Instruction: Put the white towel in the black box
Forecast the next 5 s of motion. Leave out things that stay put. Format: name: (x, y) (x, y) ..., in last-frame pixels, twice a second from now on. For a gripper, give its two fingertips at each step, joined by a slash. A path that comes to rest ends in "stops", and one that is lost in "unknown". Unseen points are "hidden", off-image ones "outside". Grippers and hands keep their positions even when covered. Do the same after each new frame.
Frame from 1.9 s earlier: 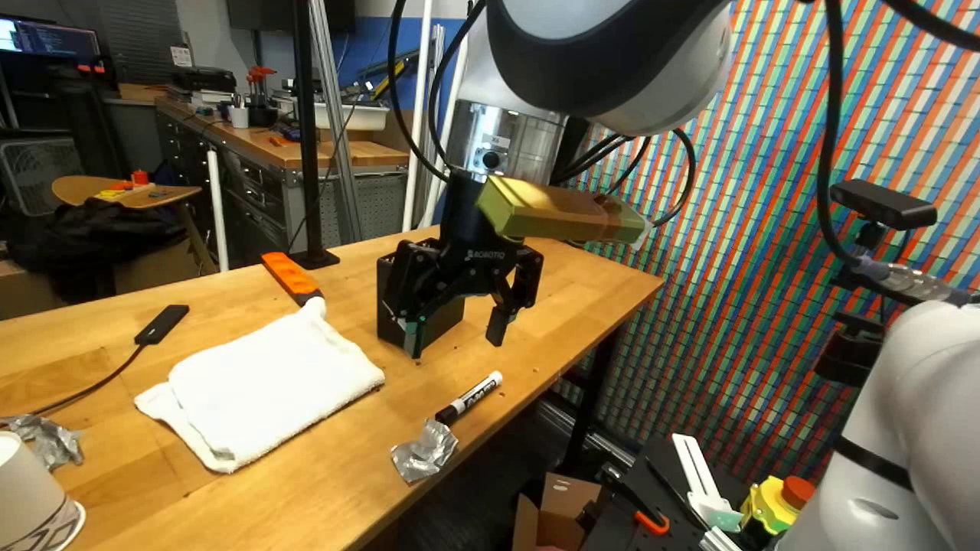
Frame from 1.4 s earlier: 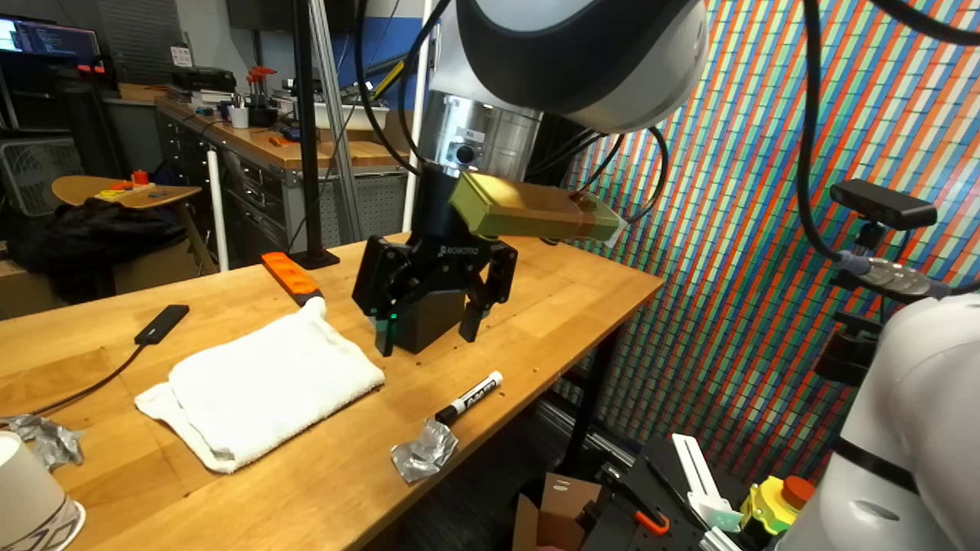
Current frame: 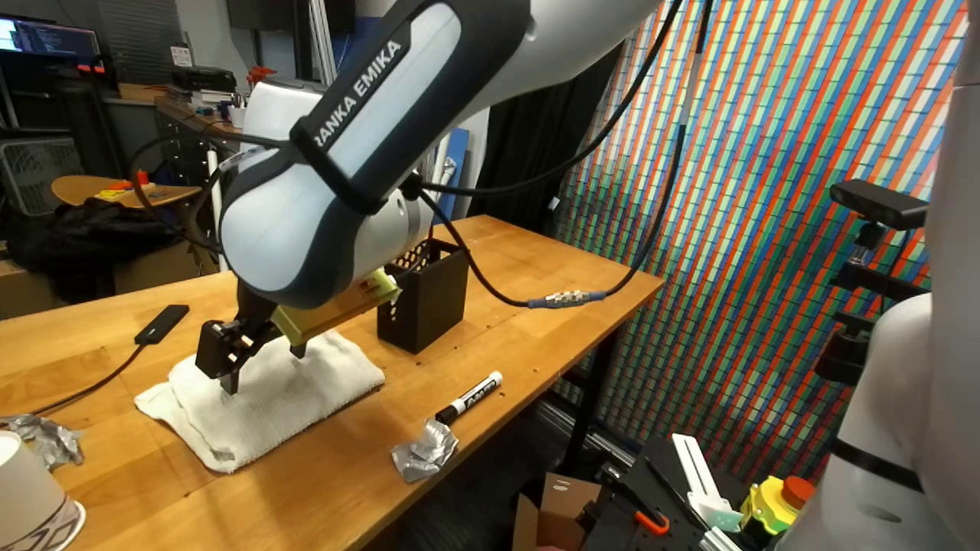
white towel: (260, 386) (260, 392) (258, 387) (264, 366) (322, 284) (363, 258) (398, 254) (434, 249) (431, 250) (419, 254) (407, 274)
black perforated box: (421, 295) (421, 295) (421, 295) (421, 295) (421, 295) (421, 295) (421, 295) (421, 295) (413, 305) (404, 317) (400, 337)
gripper: (293, 355)/(231, 388) (280, 388)/(235, 421) (258, 398)/(244, 406) (250, 366)/(250, 366) (301, 282)/(301, 282) (407, 223)/(407, 223) (445, 237)/(445, 237) (439, 261)/(439, 261) (428, 267)/(428, 267) (403, 299)/(403, 299) (400, 331)/(400, 331)

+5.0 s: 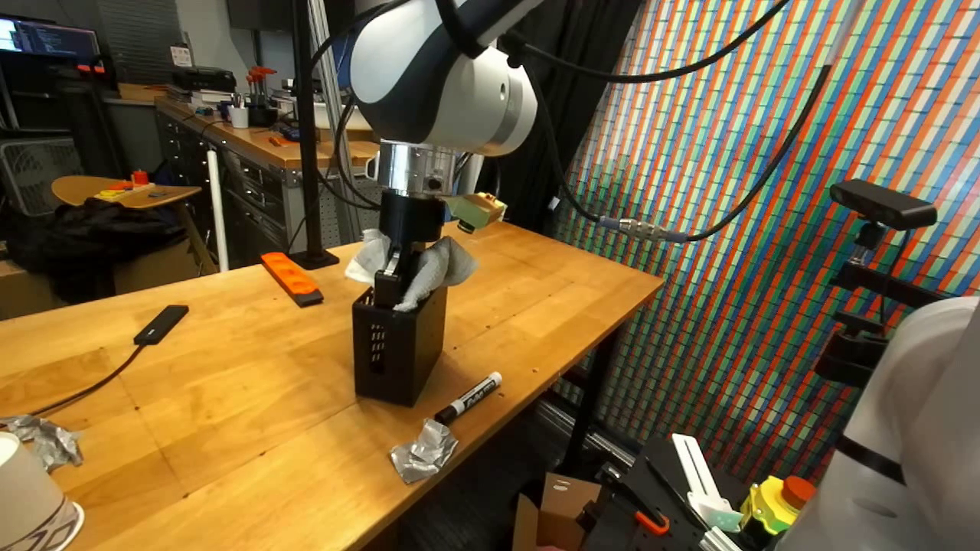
white towel: (407, 274) (393, 288) (392, 286) (392, 286) (392, 286) (392, 286) (392, 286) (391, 287) (387, 292) (373, 308) (359, 310)
black perforated box: (400, 337) (386, 349) (383, 349) (383, 347) (383, 347) (383, 347) (383, 347) (383, 347) (381, 347) (374, 344) (364, 345)
gripper: (400, 331)/(400, 331) (384, 351)/(384, 351) (384, 341)/(379, 345) (396, 279)/(366, 292) (410, 258)/(379, 267) (400, 264)/(393, 266) (392, 264)/(391, 264) (394, 273)/(394, 273) (386, 299)/(386, 300) (371, 343)/(370, 343) (358, 354)/(357, 354)

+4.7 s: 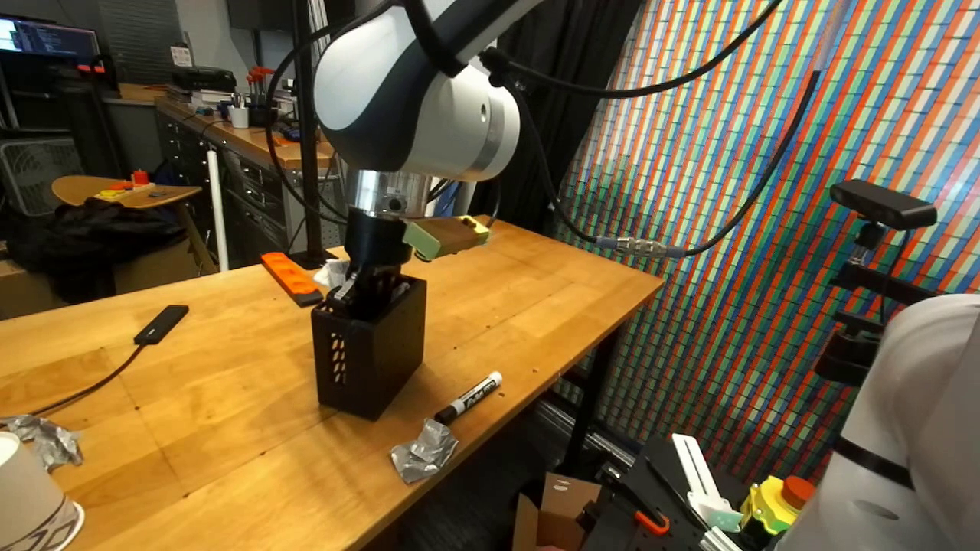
white towel: (364, 312) (355, 309) (351, 303) (351, 303) (351, 303) (352, 304) (364, 317) (369, 335) (367, 350) (359, 361) (354, 367)
black perforated box: (369, 344) (360, 346) (355, 343) (355, 343) (355, 343) (355, 343) (366, 347) (372, 356) (371, 363) (363, 367) (358, 369)
gripper: (365, 352)/(364, 352) (354, 342)/(354, 342) (347, 268)/(347, 268) (338, 240)/(337, 240) (344, 264)/(343, 265) (353, 279)/(352, 279) (372, 303)/(372, 303) (377, 338)/(376, 338) (370, 361)/(370, 361) (352, 387)/(352, 387) (346, 384)/(346, 384)

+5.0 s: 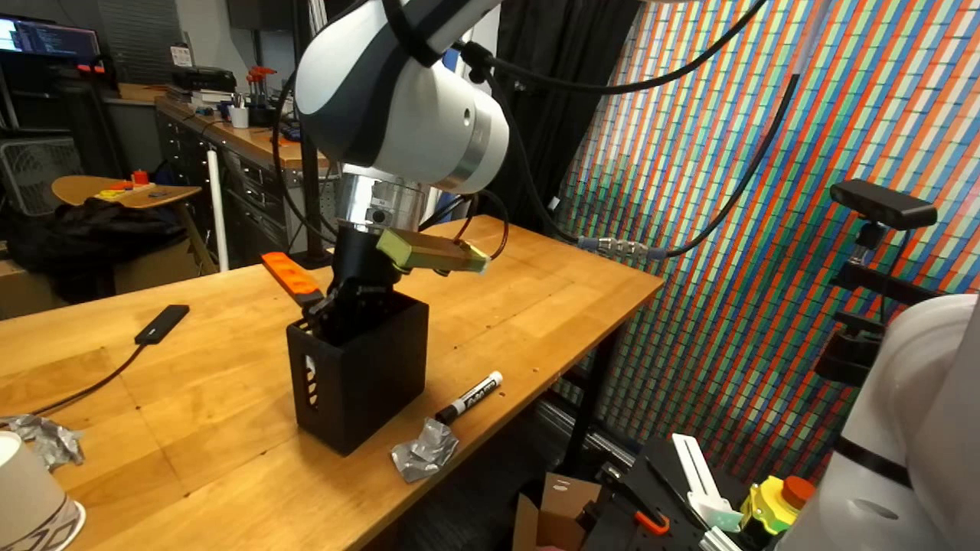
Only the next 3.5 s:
gripper: (346, 384)/(346, 384) (343, 331)/(343, 331) (349, 311)/(349, 311) (367, 333)/(367, 333) (366, 368)/(366, 368) (355, 384)/(354, 385) (346, 372)/(346, 372) (341, 301)/(341, 302)

